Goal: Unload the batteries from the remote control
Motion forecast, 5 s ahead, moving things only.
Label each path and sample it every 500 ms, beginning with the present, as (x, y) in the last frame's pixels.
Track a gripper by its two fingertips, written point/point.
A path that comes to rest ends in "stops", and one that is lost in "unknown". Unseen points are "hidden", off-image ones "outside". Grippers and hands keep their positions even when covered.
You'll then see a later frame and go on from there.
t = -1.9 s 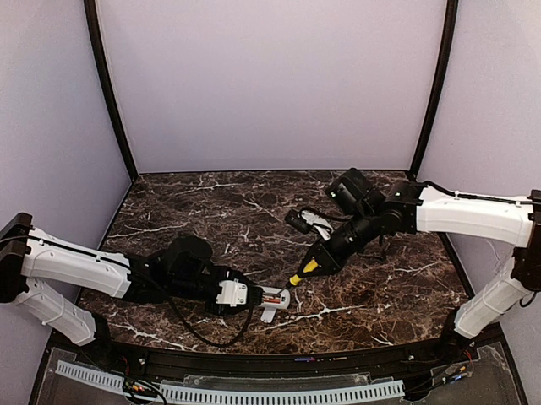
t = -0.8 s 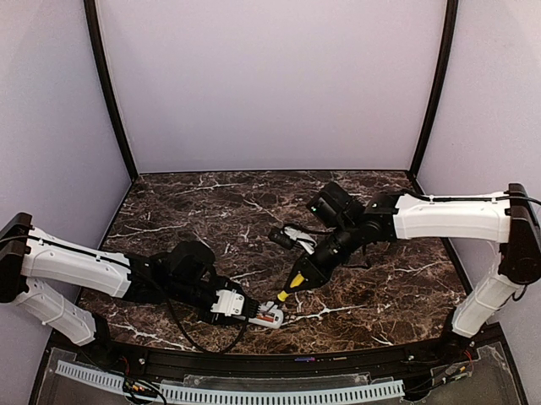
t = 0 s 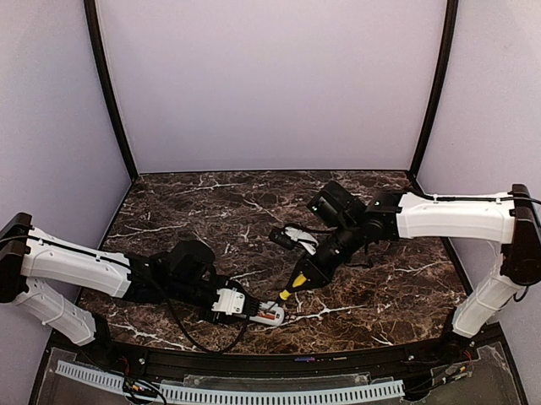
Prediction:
white remote control: (259, 312) (260, 308) (260, 305) (259, 305) (260, 304) (264, 304) (265, 312) (267, 324) (266, 328) stops
yellow-handled screwdriver: (289, 289) (293, 287) (298, 286) (293, 288) (293, 287) (294, 287) (294, 295) (294, 301) stops
orange battery: (267, 316) (269, 311) (269, 308) (268, 309) (269, 307) (273, 307) (274, 316) (275, 327) (274, 332) stops
robot's left gripper: (252, 298)/(247, 318) (254, 294)/(250, 314) (254, 291)/(250, 311) (252, 292)/(249, 312) (253, 292)/(249, 311) (258, 288)/(255, 308) (260, 298)/(256, 318) (262, 309)/(257, 328) (262, 314)/(256, 332) stops
robot's right gripper: (289, 289)/(291, 286) (294, 287)/(296, 284) (299, 286)/(302, 282) (292, 289)/(296, 287) (292, 287)/(295, 284) (294, 284)/(295, 279) (295, 295)/(296, 290) (294, 303)/(294, 299) stops

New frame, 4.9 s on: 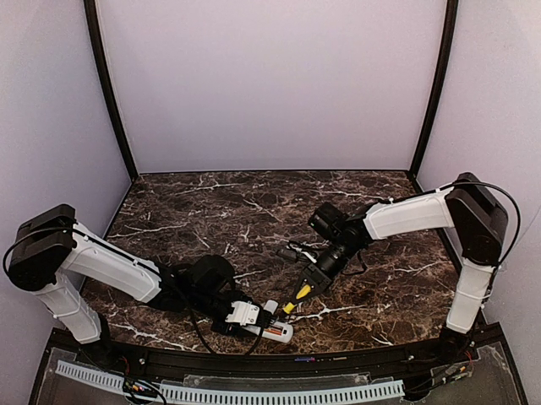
white remote control: (266, 328) (266, 328) (266, 327) (266, 323) (266, 316) (266, 308) (265, 304) (266, 300) (268, 299) (269, 298) (271, 291)
yellow-handled screwdriver: (293, 303) (293, 302) (293, 301) (290, 298) (285, 292) (281, 286) (281, 282) (283, 280) (287, 280) (290, 280) (292, 274)
orange battery: (274, 332) (274, 332) (274, 330) (274, 326) (274, 318) (273, 311) (272, 307) (273, 304) (274, 303) (277, 302) (278, 295)
robot's left gripper: (261, 315)/(255, 333) (261, 315)/(255, 333) (261, 314)/(256, 332) (261, 312)/(255, 330) (259, 305)/(254, 323) (256, 299)/(252, 317) (256, 292)/(252, 310) (257, 286)/(253, 305) (258, 288)/(253, 307) (262, 283)/(258, 302) (262, 282)/(258, 300)
robot's right gripper: (293, 302)/(294, 301) (293, 301)/(295, 301) (293, 299)/(296, 299) (291, 297)/(294, 297) (285, 293)/(286, 289) (280, 287)/(283, 285) (281, 280)/(285, 279) (282, 278)/(285, 275) (287, 282)/(288, 279) (293, 281)/(295, 276) (291, 280)/(293, 276)

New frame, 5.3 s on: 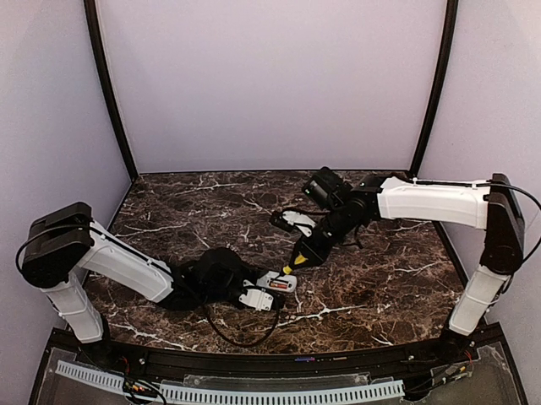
white remote control: (271, 281) (273, 268) (272, 261) (272, 260) (272, 261) (272, 259) (271, 259) (269, 268) (267, 281) (266, 284) (266, 273)
yellow-handled screwdriver: (292, 267) (294, 255) (302, 253) (305, 253) (299, 247) (298, 247) (297, 243) (293, 251) (288, 263) (285, 265) (284, 253)
orange battery: (279, 285) (280, 272) (279, 265) (278, 265) (278, 264) (278, 262) (276, 262) (275, 272) (273, 285) (273, 288) (272, 277)
robot's left gripper: (266, 269)/(262, 285) (264, 257)/(261, 273) (263, 251)/(262, 268) (263, 252)/(261, 269) (264, 251)/(263, 269) (264, 250)/(263, 268) (264, 250)/(263, 268) (262, 256)/(260, 274) (261, 270)/(257, 288) (259, 276)/(255, 294) (259, 259)/(256, 277)
robot's right gripper: (292, 267)/(294, 264) (290, 262)/(294, 259) (306, 249)/(309, 245) (308, 256)/(309, 252) (300, 246)/(302, 242) (299, 246)/(301, 242) (298, 241)/(300, 237) (295, 249)/(297, 245) (289, 264)/(291, 260) (284, 273)/(285, 269) (285, 252)/(286, 249)

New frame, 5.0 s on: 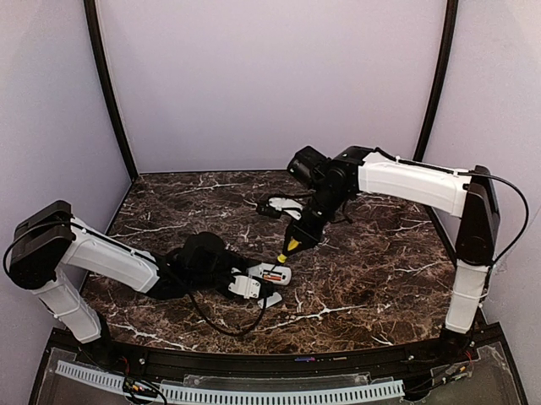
white remote control: (266, 273) (258, 258) (253, 248) (250, 251) (252, 248) (254, 237) (259, 224) (265, 212) (250, 210) (212, 242) hidden
yellow-handled screwdriver: (285, 254) (275, 239) (277, 230) (281, 234) (285, 232) (295, 225) (305, 214) (315, 201) (330, 202) (338, 208) (343, 211)
orange battery: (272, 278) (264, 262) (259, 252) (267, 274) (276, 287) stops
robot's left gripper: (259, 261)/(256, 278) (250, 247)/(248, 263) (246, 239)/(244, 254) (244, 242)/(242, 257) (245, 239)/(244, 255) (245, 228)/(246, 244) (243, 215)/(248, 233) (250, 209)/(257, 227) (234, 210)/(247, 225) (195, 251)/(211, 259) (182, 274)/(198, 278)
robot's right gripper: (285, 254)/(286, 251) (276, 240)/(277, 237) (279, 231)/(281, 229) (283, 234)/(286, 233) (286, 231)/(289, 230) (296, 226)/(299, 225) (307, 215)/(310, 214) (316, 200)/(320, 199) (332, 198)/(336, 197) (340, 206)/(344, 205) (345, 210)/(350, 209)

